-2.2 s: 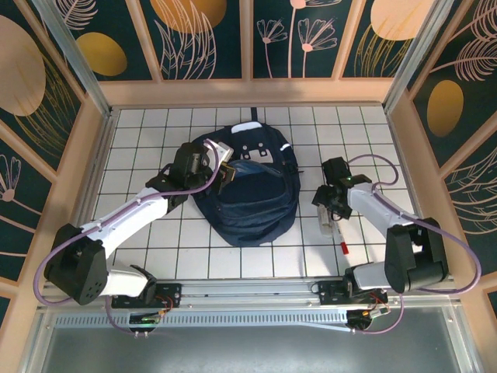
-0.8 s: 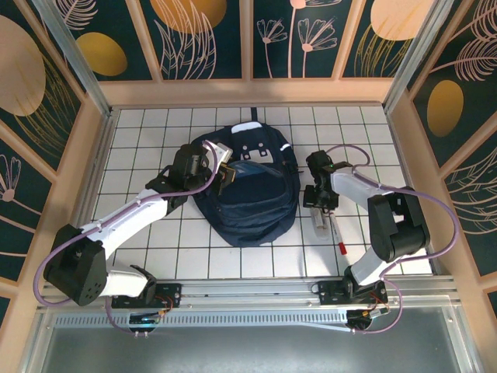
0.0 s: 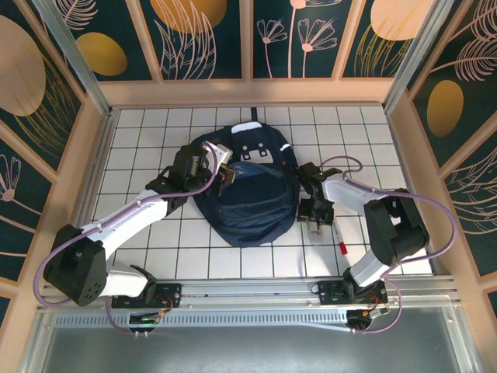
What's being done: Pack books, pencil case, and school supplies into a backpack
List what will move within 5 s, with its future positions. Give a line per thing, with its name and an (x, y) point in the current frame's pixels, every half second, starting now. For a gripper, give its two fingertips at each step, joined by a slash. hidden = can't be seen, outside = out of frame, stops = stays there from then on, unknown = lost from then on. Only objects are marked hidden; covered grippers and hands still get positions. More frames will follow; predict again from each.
small clear plastic case: (314, 222) (294, 212) (274, 202) (257, 189) (251, 182) stops
white marker with red cap: (339, 234) (339, 234) (339, 234) (339, 234) (339, 234) (339, 234) (339, 234) (336, 234) (332, 233) (292, 203) (263, 184)
left gripper: (234, 173)/(231, 180) (238, 173)/(236, 181) (242, 174)/(240, 181) (245, 174)/(244, 181) stops
right gripper: (308, 221)/(320, 222) (290, 206)/(302, 213) (271, 192)/(284, 203) (258, 179)/(269, 196) (266, 176)/(280, 197) (306, 196)/(322, 214) (327, 209)/(342, 226) (328, 216)/(340, 229) (330, 226)/(337, 233) (291, 198)/(297, 205) (265, 179)/(271, 189)

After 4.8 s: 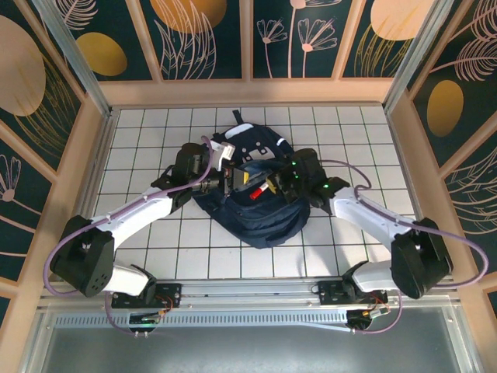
navy blue backpack: (252, 185) (252, 185) (254, 186) (253, 186) (250, 182) (247, 177) (245, 175) (244, 173) (243, 174) (243, 178) (242, 181)
left gripper: (248, 175)/(247, 181) (248, 173)/(247, 180) (249, 176)/(248, 183) (243, 171)/(252, 184) (242, 181)/(247, 192) (241, 192)/(241, 200) (240, 179)/(239, 188) (239, 167)/(236, 177) (239, 167)/(237, 182) (239, 174)/(239, 196) (239, 182)/(241, 210)
right gripper: (268, 181)/(273, 189) (262, 176)/(267, 188) (278, 174)/(295, 196) (283, 185)/(285, 199) (288, 187)/(292, 199) (294, 189)/(300, 199) (292, 186)/(301, 198) (291, 184)/(303, 196) (292, 182)/(303, 193) (295, 179)/(301, 190) (299, 177)/(300, 186)

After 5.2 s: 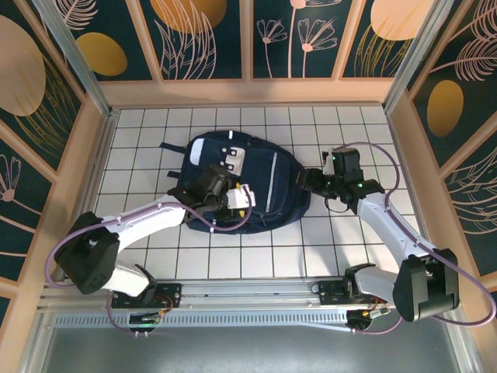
navy blue backpack: (242, 183) (241, 183) (241, 182) (244, 186) (243, 187) (243, 187) (238, 189) (229, 189) (228, 187) stops
left gripper: (239, 185)/(242, 215) (252, 194)/(249, 222) (262, 204)/(261, 214) (260, 200)/(259, 208) (256, 201)/(257, 208) (253, 202)/(255, 208) (249, 204)/(250, 211) (239, 207)/(239, 213) (233, 205)/(233, 226) (237, 211)/(237, 240) (242, 223)/(242, 230)
right gripper: (300, 176)/(299, 184) (301, 183)/(301, 191) (297, 190)/(299, 200) (270, 210)/(273, 221) (266, 211)/(269, 221) (264, 212)/(266, 222) (270, 210)/(272, 220) (275, 210)/(277, 218) (262, 220)/(264, 227) (250, 226)/(253, 234) (249, 226)/(252, 234)

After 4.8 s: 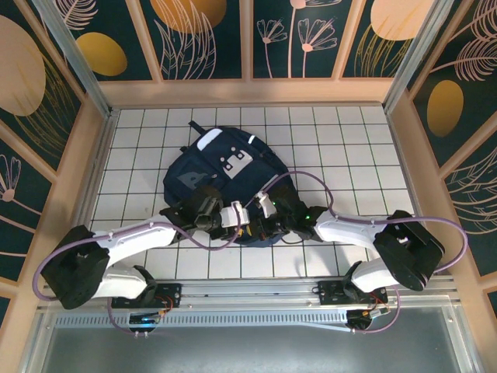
navy blue backpack: (231, 186) (231, 186) (231, 184) (231, 183) (232, 181) (236, 180) (236, 180) (237, 180) (238, 180) (243, 179) (250, 180)
left gripper: (240, 223)/(241, 232) (245, 222)/(245, 228) (230, 213)/(230, 219) (215, 203)/(216, 210) (204, 191)/(205, 197) (201, 182)/(206, 197) (206, 191)/(213, 216) (217, 202)/(220, 214) (222, 207)/(222, 214) (209, 196)/(210, 202) (208, 190)/(209, 205)
right gripper: (248, 226)/(251, 234) (250, 225)/(253, 233) (251, 222)/(254, 230) (251, 218)/(255, 226) (234, 219)/(237, 227) (224, 220)/(227, 228) (225, 218)/(228, 226) (232, 212)/(235, 220) (251, 207)/(253, 215) (244, 210)/(247, 218) (237, 214)/(240, 221)

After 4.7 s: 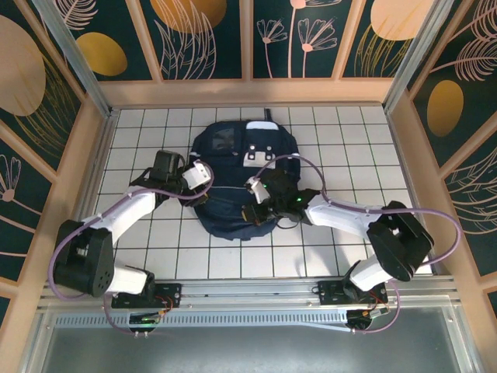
navy blue backpack: (245, 179) (253, 181) (258, 184) (257, 186) (255, 186) (253, 185) (259, 186) (264, 192) (267, 196) stops
left gripper: (204, 192)/(207, 198) (210, 189)/(211, 210) (226, 200)/(225, 216) (236, 210)/(235, 217) (233, 208)/(231, 214) (228, 205)/(226, 212) (223, 197)/(224, 204) (217, 188)/(221, 205) (221, 190)/(222, 214) (232, 207)/(228, 221) (231, 216)/(228, 222)
right gripper: (242, 211)/(245, 219) (233, 215)/(236, 223) (235, 219)/(238, 226) (245, 219)/(248, 227) (257, 219)/(260, 228) (264, 220)/(267, 228) (253, 224)/(256, 232) (238, 228)/(242, 235) (234, 230)/(237, 238) (242, 230)/(245, 237) (251, 225)/(254, 232)

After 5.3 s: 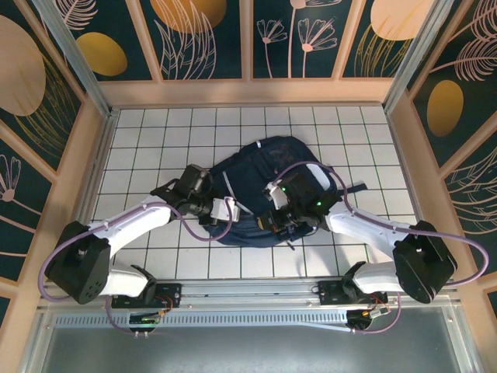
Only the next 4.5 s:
left gripper: (228, 215)/(226, 221) (226, 214)/(224, 220) (225, 213)/(224, 219) (225, 200)/(225, 208) (228, 193)/(226, 214) (231, 197)/(228, 221) (234, 202)/(231, 220) (236, 208)/(234, 218) stops
right gripper: (259, 220)/(262, 228) (257, 219)/(260, 227) (255, 222)/(258, 230) (247, 221)/(250, 229) (240, 220)/(243, 228) (241, 219)/(243, 227) (246, 219)/(248, 226) (251, 218)/(253, 226) (259, 216)/(261, 224) (267, 214)/(269, 223)

